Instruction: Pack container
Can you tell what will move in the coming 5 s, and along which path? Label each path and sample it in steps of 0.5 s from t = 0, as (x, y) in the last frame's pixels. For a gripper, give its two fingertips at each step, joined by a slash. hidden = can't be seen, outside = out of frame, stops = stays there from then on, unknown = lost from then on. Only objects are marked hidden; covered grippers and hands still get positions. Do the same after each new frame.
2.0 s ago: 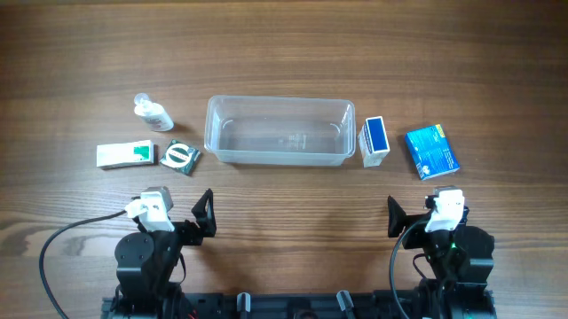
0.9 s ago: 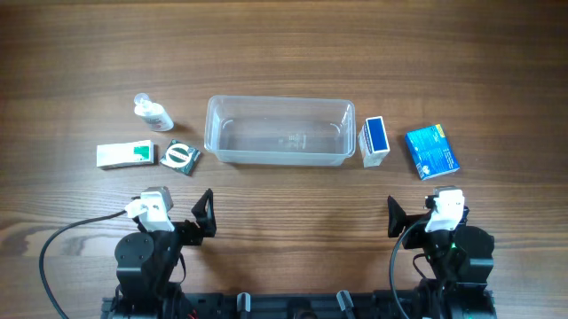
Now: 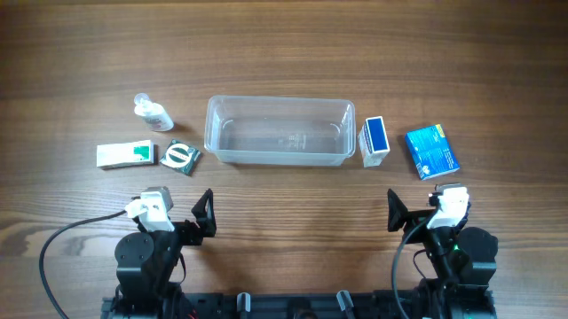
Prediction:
white box with navy side: (374, 142) (374, 142) (374, 142) (374, 142) (374, 142) (374, 142) (377, 141) (389, 105) (341, 115) (334, 129) (337, 132)
robot's right gripper: (391, 191)/(435, 187) (386, 181)/(421, 171) (408, 115)/(454, 114) (385, 114)/(426, 122) (371, 130)/(406, 133) (370, 136)/(396, 138) (383, 135)/(392, 136) (397, 107)/(409, 107) (344, 118)/(355, 119) (336, 129)/(346, 129) (341, 128)/(353, 128)

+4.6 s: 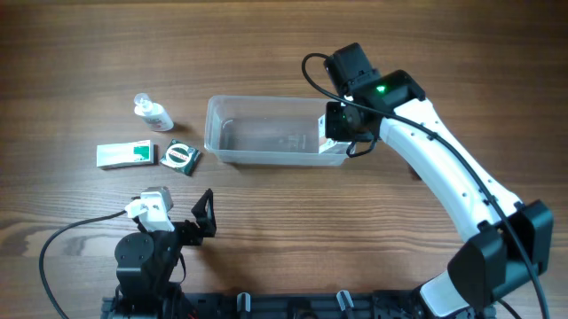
flat bright blue box: hidden hidden (431, 152) (431, 152) (431, 152) (431, 152) (432, 151) (438, 149) (433, 140) stops
robot's right gripper: (338, 129)/(348, 130) (340, 128)/(352, 128) (331, 129)/(359, 128) (359, 95)/(403, 100) (406, 122)/(452, 134) (412, 155)/(454, 158) (417, 159)/(451, 160) (424, 158)/(444, 158) (397, 134)/(440, 137) (414, 129)/(455, 125) (411, 140)/(449, 138)

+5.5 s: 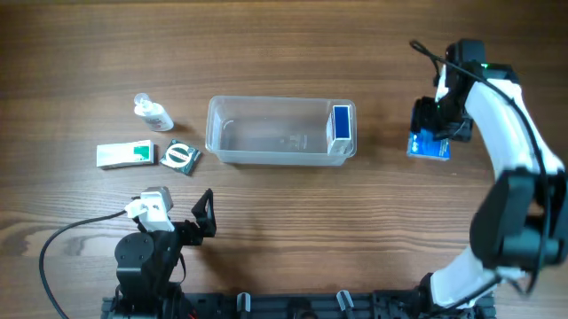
flat bright blue box: (430, 136) (389, 131) (347, 126) (313, 123) (311, 128) (309, 132) (312, 133) (315, 133) (317, 134) stops
robot's right gripper: (414, 129)/(443, 134) (302, 119)/(335, 120) (296, 114)/(326, 117) (302, 121)/(332, 124) (298, 128)/(331, 129) (295, 124)/(330, 124) (291, 114)/(291, 114) (290, 132)/(290, 132) (295, 136)/(299, 135) (311, 88)/(324, 88) (428, 83)/(480, 107)

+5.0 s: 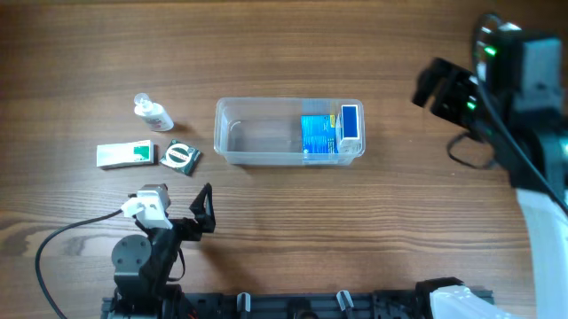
white and green box: (125, 154) (125, 154) hidden (125, 154) (125, 154) (125, 154) (124, 154) (112, 152) hidden hidden hidden
robot's left gripper: (166, 185)/(207, 185) (160, 189)/(203, 186) (103, 135)/(158, 119) (81, 160)/(118, 127) (83, 181)/(99, 137) (112, 170)/(116, 131) (126, 170)/(130, 148) (119, 165)/(120, 162) (117, 124)/(125, 116) (231, 92)/(240, 95) (283, 113)/(285, 120)
robot's right gripper: (425, 81)/(477, 104) (428, 97)/(480, 120) stops

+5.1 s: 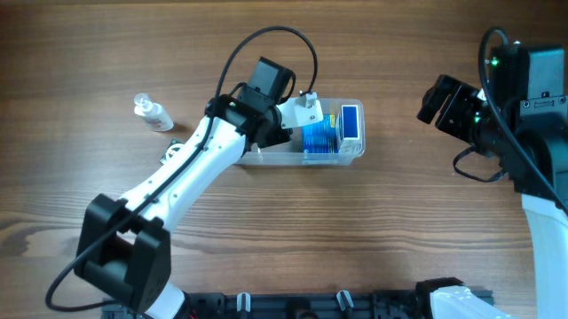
robot's left gripper: (281, 114)/(283, 121) (270, 109)/(272, 121) (263, 96)/(279, 135) (271, 116)/(271, 116) (278, 138)/(279, 138) (276, 135)/(277, 135) (273, 118)/(280, 118) (274, 127)/(278, 127) (260, 111)/(284, 111) (164, 148)/(204, 140) (144, 147)/(180, 129)

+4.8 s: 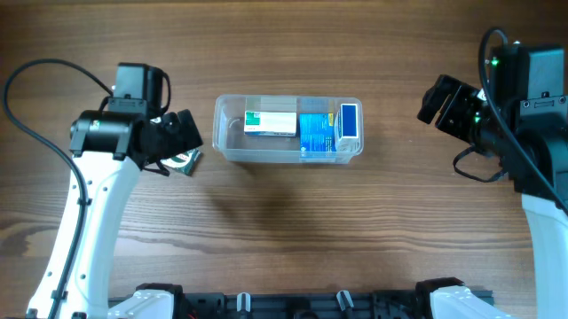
clear plastic container: (288, 129) (288, 129) (288, 129) (288, 129) (288, 129) (288, 129) (288, 129) (288, 129) (292, 132) (297, 136) (300, 139)
white and green box: (270, 124) (270, 124) (270, 124) (270, 124) (270, 124) (271, 124) (271, 124) (271, 124) (272, 128) (275, 135) (276, 139)
robot's left gripper: (144, 153)/(190, 135) (153, 149)/(182, 126) (168, 165)/(195, 140) (166, 172)/(190, 147) (166, 170)/(191, 146) (166, 160)/(192, 135) (170, 165)/(193, 143) (173, 165)/(191, 150) (179, 174)/(200, 163) (185, 151)/(211, 141) (240, 117)/(265, 113)

